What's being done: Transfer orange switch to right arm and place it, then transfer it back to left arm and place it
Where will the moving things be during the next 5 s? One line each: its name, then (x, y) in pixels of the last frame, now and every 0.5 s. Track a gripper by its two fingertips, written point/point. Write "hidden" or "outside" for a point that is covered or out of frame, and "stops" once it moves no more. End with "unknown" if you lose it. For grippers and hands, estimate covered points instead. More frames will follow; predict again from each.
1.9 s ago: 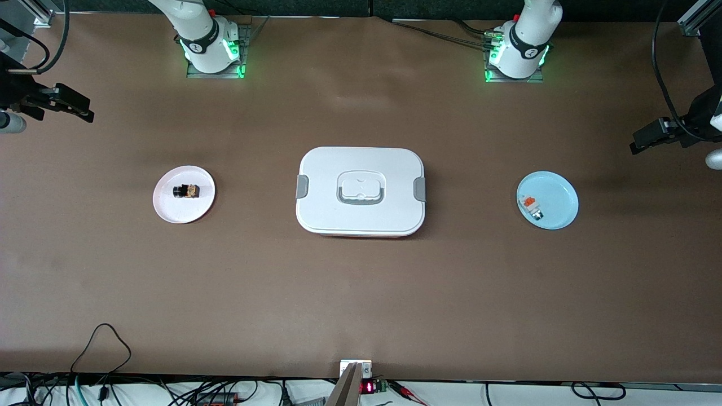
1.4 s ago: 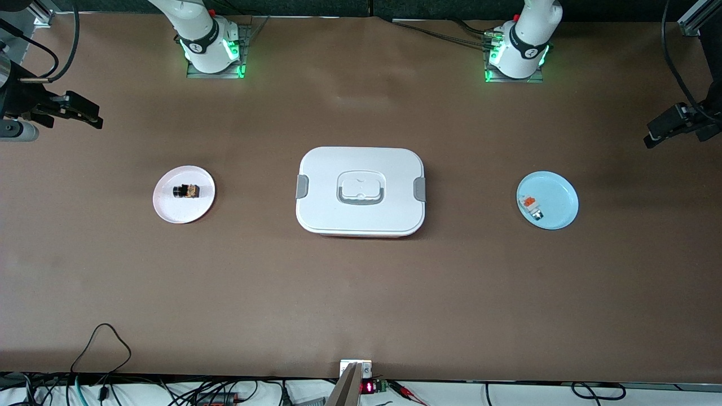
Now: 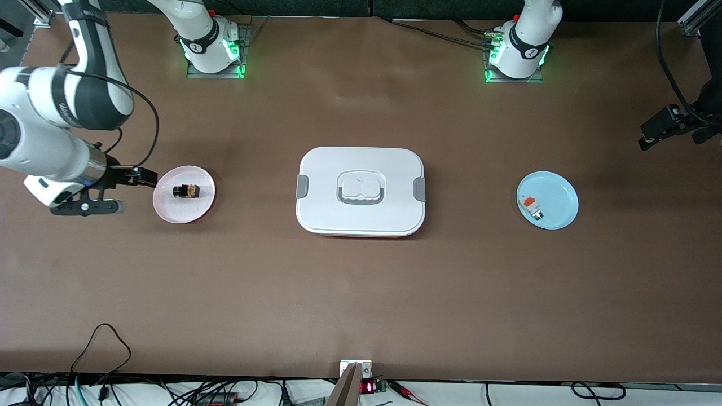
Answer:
robot's left gripper: (642, 146)/(692, 141) (640, 148)/(689, 142) (639, 149)/(688, 143) (639, 149)/(688, 144) (639, 149)/(688, 144) (639, 149)/(688, 144) (637, 150)/(686, 144) (636, 150)/(685, 145) (635, 151)/(683, 146) (632, 153)/(679, 146) (630, 155)/(677, 148)
robot's right gripper: (114, 185)/(151, 184) (136, 190)/(170, 189) (149, 196)/(181, 194) (153, 194)/(184, 193) (161, 193)/(191, 193) (164, 192)/(194, 193) (171, 190)/(199, 191) stops

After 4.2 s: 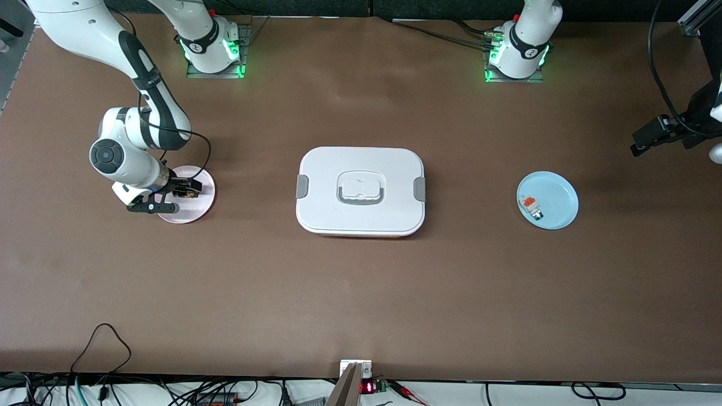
orange and black switch: (186, 191) (186, 191) (186, 191) (185, 186) (180, 186) (172, 189) (222, 193) (283, 188) (335, 161) (363, 146) (368, 149)
robot's left gripper: (634, 152)/(682, 146) (630, 154)/(678, 147) (629, 156)/(676, 148) (617, 158)/(660, 151) (604, 158)/(643, 152) (569, 158)/(598, 154) (537, 146)/(558, 146) (516, 145)/(529, 144) (441, 162)/(457, 159) (397, 162)/(416, 160) (369, 128)/(392, 134)
robot's right gripper: (166, 190)/(195, 191) (168, 190)/(196, 191) (177, 192)/(198, 192) (176, 190)/(198, 190) (159, 186)/(184, 184) (157, 195)/(183, 185) (209, 207)/(230, 183) (299, 204)/(309, 169) (337, 182)/(342, 145) (378, 162)/(381, 125) (380, 164)/(383, 127)

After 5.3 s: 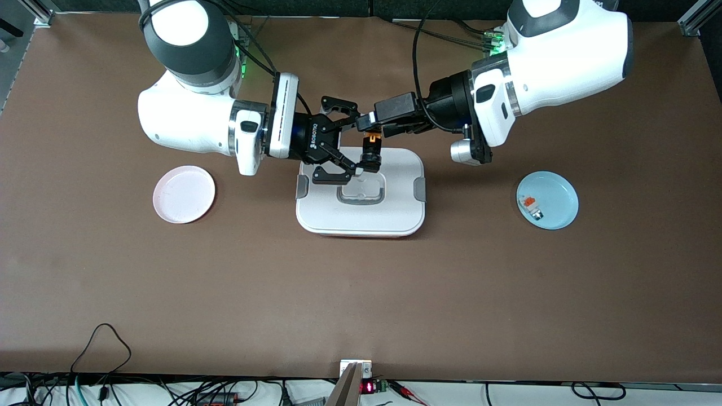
orange and black switch: (371, 151) (370, 153) (370, 155) (370, 155) (370, 154) (386, 162) (415, 178) (466, 193) (537, 198) (576, 191) (587, 191)
robot's left gripper: (358, 126)/(382, 133) (359, 138)/(382, 146) (359, 148)/(379, 154) (353, 147)/(365, 150) (353, 147)/(364, 150) (355, 149)/(366, 152) (373, 163)/(383, 164) (448, 196)/(457, 193) (535, 196)/(546, 191) (565, 191)/(576, 184) (578, 188)/(587, 177)
robot's right gripper: (380, 167)/(382, 129) (378, 170)/(382, 133) (378, 170)/(382, 133) (378, 170)/(381, 133) (378, 170)/(381, 133) (373, 176)/(378, 127) (369, 181)/(375, 132) (318, 220)/(331, 172) (292, 233)/(308, 191) (242, 241)/(267, 212) (192, 211)/(223, 197)

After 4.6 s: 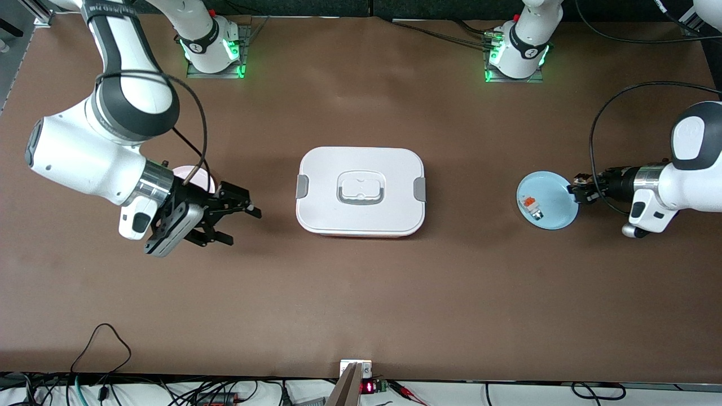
orange and black switch: (581, 189) (589, 192) (580, 198) (564, 202) (555, 204) stops
robot's left gripper: (570, 189)/(581, 182) (580, 192)/(587, 179) (572, 205)/(573, 191) (559, 208)/(558, 194) (553, 207)/(552, 195) (566, 221)/(567, 192) (597, 228)/(610, 196) (632, 197)/(658, 174) (616, 176)/(656, 161) (636, 131)/(680, 123) (631, 120)/(678, 120)
robot's right gripper: (232, 240)/(259, 215) (182, 204)/(215, 193) (138, 166)/(180, 162) (63, 162)/(109, 162) (47, 149)/(94, 150) (47, 147)/(92, 149) (39, 128)/(85, 131) stops

